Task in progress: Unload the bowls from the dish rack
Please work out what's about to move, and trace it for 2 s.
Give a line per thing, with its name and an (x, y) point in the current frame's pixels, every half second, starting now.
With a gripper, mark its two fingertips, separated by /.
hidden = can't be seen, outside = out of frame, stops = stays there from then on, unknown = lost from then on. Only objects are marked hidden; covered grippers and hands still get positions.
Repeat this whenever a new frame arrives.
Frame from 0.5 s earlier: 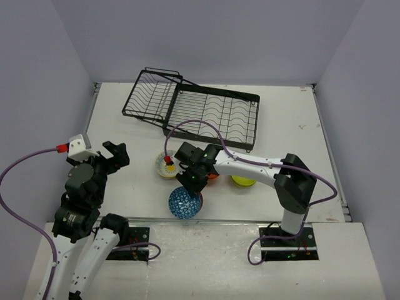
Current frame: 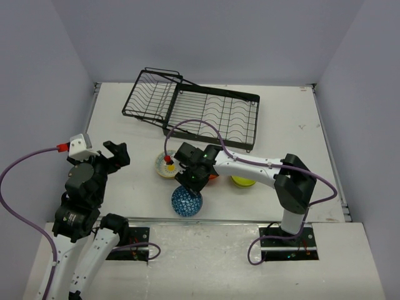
robot's left gripper: (100, 151)/(124, 143) (101, 151)/(124, 143) (101, 151)/(124, 143) (100, 151)/(123, 143) (92, 155)/(115, 143)
robot's right gripper: (192, 196)/(196, 190) (192, 193)/(200, 184) (200, 190)/(202, 187) (200, 189)/(203, 186) (257, 149)/(282, 148)

